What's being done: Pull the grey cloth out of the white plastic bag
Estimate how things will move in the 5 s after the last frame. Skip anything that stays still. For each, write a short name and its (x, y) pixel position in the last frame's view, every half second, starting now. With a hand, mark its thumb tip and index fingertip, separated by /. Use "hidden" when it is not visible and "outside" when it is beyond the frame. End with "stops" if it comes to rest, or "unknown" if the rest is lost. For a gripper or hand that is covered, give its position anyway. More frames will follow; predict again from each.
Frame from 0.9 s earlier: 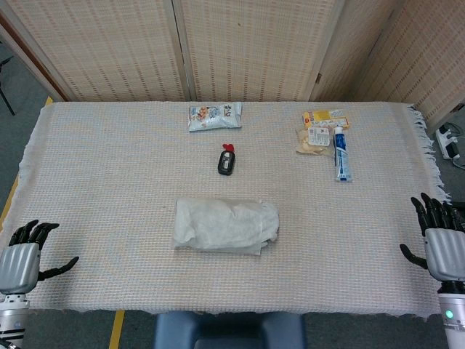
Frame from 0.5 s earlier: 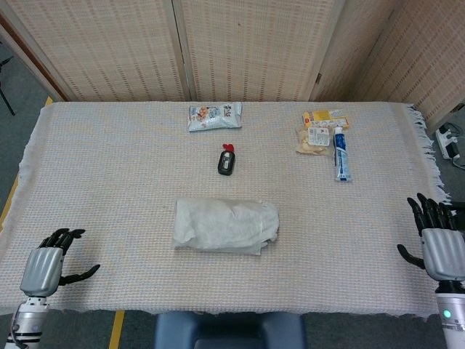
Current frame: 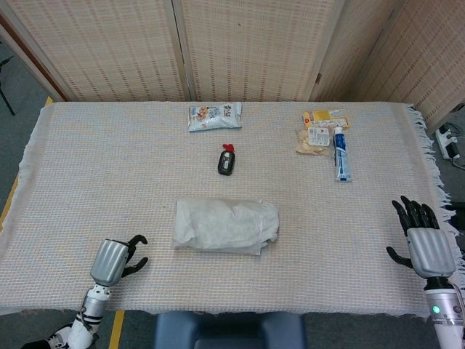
left robot hand: (147, 258)/(147, 243) (177, 250)/(177, 240) (177, 247)/(177, 236) (176, 246)/(177, 241) (178, 248)/(178, 244) (178, 246)/(177, 242) (174, 242)/(174, 238) (169, 239)/(168, 235) (162, 235)/(161, 230) (163, 233)/(162, 230) (166, 234)/(166, 230)
right robot hand: (387, 247)/(393, 201) (387, 249)/(392, 203) (386, 251)/(389, 204) (377, 250)/(380, 205) (341, 245)/(338, 206) (300, 241)/(294, 211) (271, 240)/(267, 219) (270, 237)/(274, 231) (283, 233)/(289, 229) (279, 233)/(284, 230) (278, 228)/(284, 225)

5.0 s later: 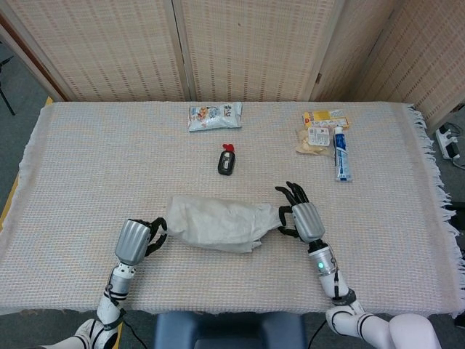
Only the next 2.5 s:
white plastic bag: (212, 223) (208, 221) (184, 212) (145, 204) (144, 207) (149, 211)
grey cloth: (224, 222) (225, 222) (248, 223) (283, 217) (289, 217) (288, 217)
left robot hand: (166, 234)/(166, 230) (159, 230)/(158, 226) (134, 220)/(134, 216) (97, 218)/(96, 214) (94, 232)/(83, 205) (98, 243)/(79, 198)
right robot hand: (278, 228)/(284, 225) (294, 222)/(300, 220) (328, 212)/(334, 210) (362, 201)/(370, 201) (373, 217)/(380, 188) (376, 231)/(382, 180)

